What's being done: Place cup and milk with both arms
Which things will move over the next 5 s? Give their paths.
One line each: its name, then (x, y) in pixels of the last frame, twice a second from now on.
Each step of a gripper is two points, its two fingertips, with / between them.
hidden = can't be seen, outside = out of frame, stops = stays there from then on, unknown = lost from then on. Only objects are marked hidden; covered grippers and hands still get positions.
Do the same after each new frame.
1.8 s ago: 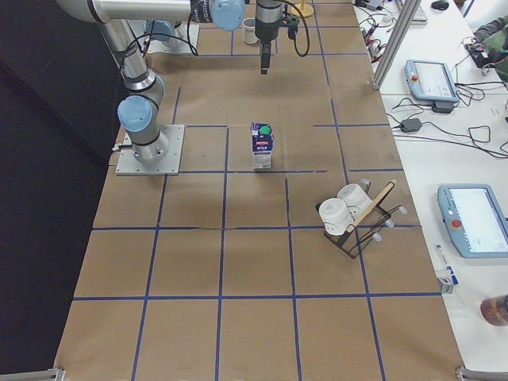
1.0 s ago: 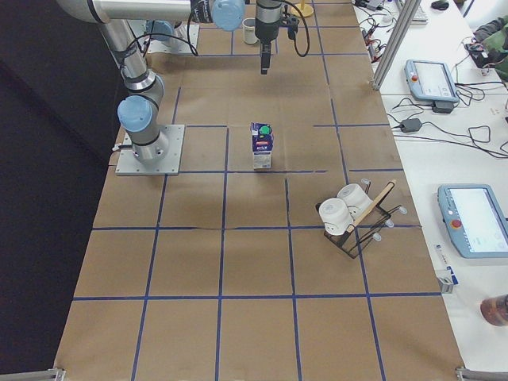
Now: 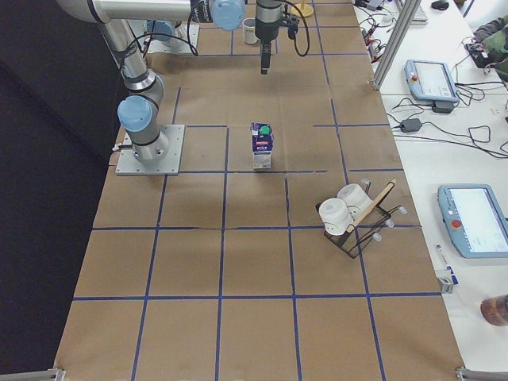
white mug: (252, 31) (252, 31) (252, 31) (252, 31) (252, 31) (252, 31) (259, 33) (267, 36) (274, 38) (287, 52) (301, 65)
robot's left gripper: outside/(246, 4) outside/(248, 6) (252, 5)/(250, 14) (254, 13)/(252, 21) (253, 18)/(251, 26) (252, 23)/(251, 27) (254, 23)/(253, 23) (263, 20)/(263, 20) (274, 29)/(274, 29) (293, 44)/(293, 45) (302, 60)/(302, 60)

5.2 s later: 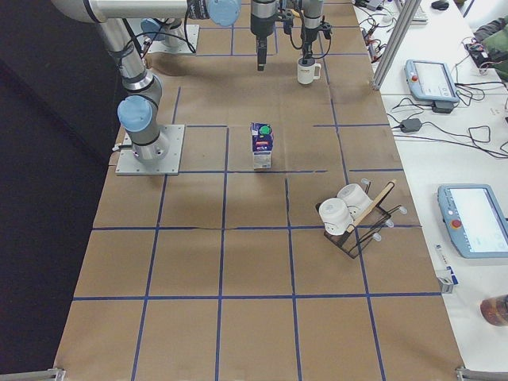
blue and white milk carton: (262, 146) (262, 146) (262, 146) (262, 146) (262, 146) (262, 146) (262, 146) (267, 143) (272, 139) (279, 133) (291, 113)
robot's left gripper: (306, 61)/(307, 61) (308, 62)/(308, 63) (307, 58)/(309, 63) (301, 35)/(304, 45) outside/(270, 4) outside outside outside outside stops
robot's right gripper: (260, 55)/(260, 71) (260, 55)/(260, 71) (260, 58)/(262, 73) (259, 64)/(261, 81) (252, 96)/(254, 115) (256, 114)/(257, 132) (264, 124)/(264, 143) (264, 129)/(265, 146) (267, 130)/(268, 141) (277, 117)/(278, 127) (288, 92)/(289, 102)

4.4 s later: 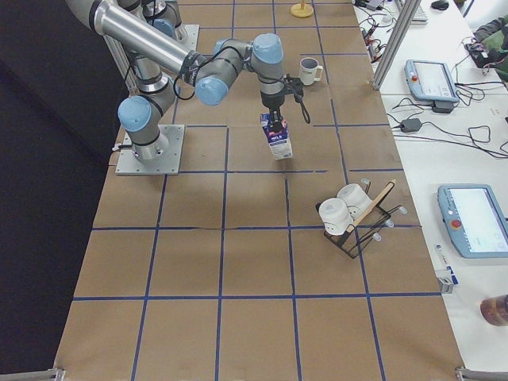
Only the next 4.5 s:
blue and white milk carton: (277, 137) (289, 116) (300, 96) (312, 76) (314, 77) (318, 78) stops
robot's right gripper: (275, 120)/(277, 131) (285, 97)/(287, 107) (302, 73)/(303, 83) (313, 62)/(313, 70) (317, 66)/(316, 74) (317, 63)/(316, 72) (317, 56)/(318, 70) (297, 61)/(301, 77) (266, 57)/(266, 74) (261, 55)/(259, 71)

